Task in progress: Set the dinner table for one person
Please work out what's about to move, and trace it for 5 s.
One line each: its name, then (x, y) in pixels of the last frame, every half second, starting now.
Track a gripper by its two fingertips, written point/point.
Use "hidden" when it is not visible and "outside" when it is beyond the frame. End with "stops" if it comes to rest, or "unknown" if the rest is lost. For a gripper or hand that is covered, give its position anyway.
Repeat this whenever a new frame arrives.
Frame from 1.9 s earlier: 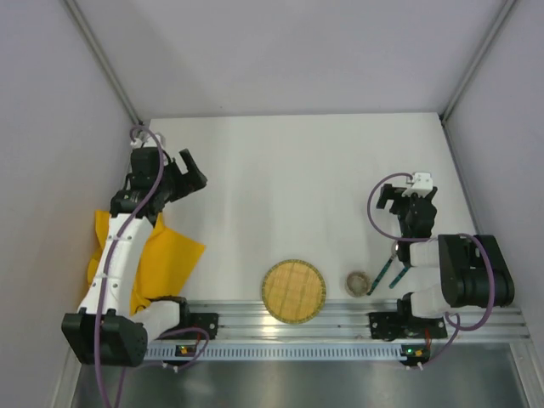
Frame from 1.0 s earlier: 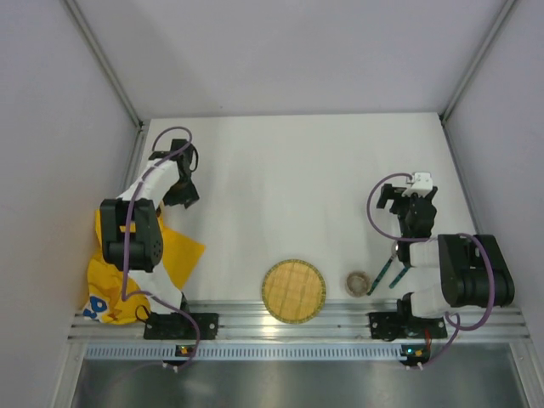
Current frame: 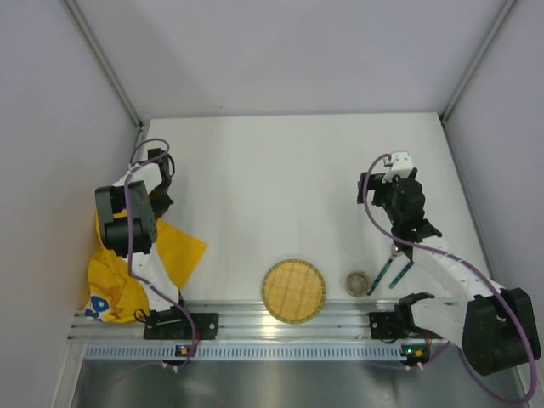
yellow printed placemat: (140, 263) (203, 212) (263, 174) (265, 174) (265, 176) (274, 185) (279, 189) stops
round woven plate: (293, 291) (293, 291) (293, 291) (293, 291) (293, 291) (293, 291) (293, 291) (293, 291) (305, 291) (302, 242) (294, 193)
robot's left gripper: (157, 219)/(157, 219) (260, 157)/(271, 154) (286, 153)/(309, 145) (227, 188)/(254, 182) (202, 209)/(230, 201) (219, 214)/(246, 208) (241, 229)/(265, 229) (261, 262)/(281, 265) (282, 275)/(288, 276) (290, 267)/(290, 267) (270, 179)/(270, 179)
robot's right gripper: (360, 182)/(390, 179) (365, 187)/(397, 182) (351, 158)/(381, 158) (328, 149)/(329, 149) (335, 186)/(335, 186) (350, 222)/(351, 222) (352, 227)/(366, 234) (356, 209)/(377, 216) (359, 223)/(380, 229) (360, 223)/(381, 229) (356, 224)/(377, 230)

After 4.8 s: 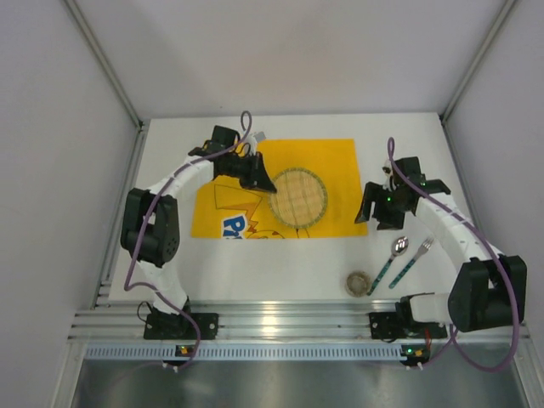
round woven plate: (298, 197) (288, 186) (281, 178) stops
small grey cup: (357, 283) (357, 283) (357, 283) (357, 283) (357, 283) (352, 251) (340, 193) (334, 161) (332, 166) stops
robot's left gripper: (276, 192)/(277, 192) (265, 178)/(266, 178) (252, 181)/(259, 179) (243, 185)/(261, 180) (239, 181)/(258, 177) (238, 184)/(257, 179) (233, 178)/(254, 173) (226, 196)/(249, 192) (230, 193)/(253, 187) (240, 199)/(262, 195) (237, 207)/(259, 204)
robot's right gripper: (357, 221)/(377, 227) (356, 226)/(376, 232) (359, 228)/(380, 233) (357, 269)/(382, 273) (362, 286)/(381, 288) (368, 271)/(369, 272) (349, 191)/(350, 192) (341, 165)/(342, 166) (332, 168)/(349, 174) (368, 206)/(396, 221) (370, 247)/(392, 261)

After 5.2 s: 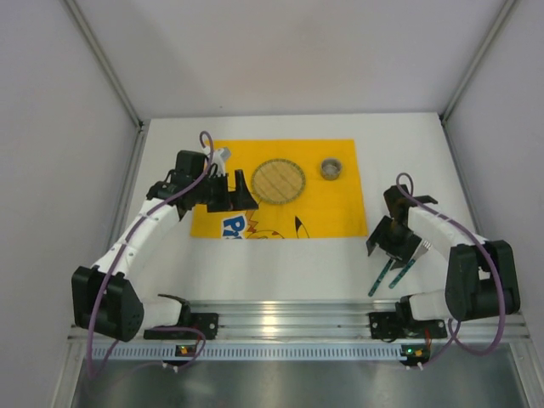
green-handled spoon: (388, 266) (383, 264) (382, 262) (382, 262) (383, 262) (348, 200) (316, 197) (314, 192) stops
robot's left gripper: (235, 208)/(257, 206) (234, 211)/(256, 209) (232, 213)/(255, 210) (232, 214)/(255, 211) (231, 215)/(254, 212) (229, 219)/(252, 216) (221, 218)/(246, 215) (214, 223)/(240, 218) (215, 224)/(241, 218) (223, 221)/(247, 216) (228, 230)/(251, 227)
robot's right gripper: (372, 255)/(391, 267) (380, 264)/(383, 266) (383, 248)/(385, 250) (378, 251)/(391, 258) (382, 264)/(383, 265) (350, 196)/(352, 196) (314, 202)/(315, 202) (316, 196)/(318, 196) (310, 194)/(322, 194) (361, 182)/(381, 188) (408, 241)/(427, 264)

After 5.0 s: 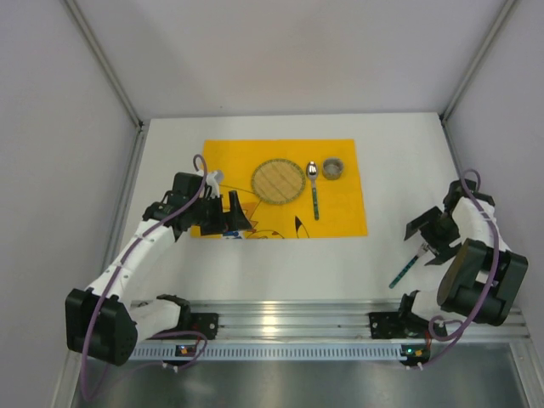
green-handled fork: (411, 263) (411, 264) (396, 237) (374, 202) (359, 177) (359, 177) hidden (231, 178) (236, 183) (242, 187) (244, 189)
robot's left gripper: (228, 230)/(251, 227) (228, 230)/(251, 227) (254, 194)/(282, 205) (317, 203)/(335, 225) (317, 208)/(317, 209) (316, 205)/(318, 208) (233, 175)/(236, 175) (230, 199)/(233, 199) (238, 204)/(243, 203) (228, 201)/(244, 197) (185, 204)/(207, 199)
robot's right gripper: (408, 241)/(427, 264) (406, 271)/(407, 272) (369, 216)/(370, 216) (329, 198)/(330, 198) (327, 202)/(327, 202) (314, 178)/(335, 199) (365, 147)/(385, 170) (371, 166)/(391, 189) (371, 167)/(391, 190) (370, 171)/(390, 193) (370, 173)/(397, 183)

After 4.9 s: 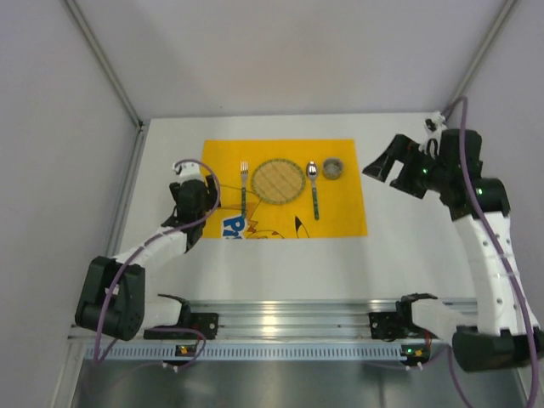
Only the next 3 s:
robot's left gripper: (189, 196)/(211, 191) (182, 205)/(205, 203) (176, 200)/(202, 196) stops
robot's right gripper: (365, 170)/(391, 182) (382, 177)/(412, 182) (370, 186)/(398, 192) (374, 205)/(404, 209) (371, 198)/(400, 198) (362, 193)/(392, 189) (387, 184)/(418, 186)

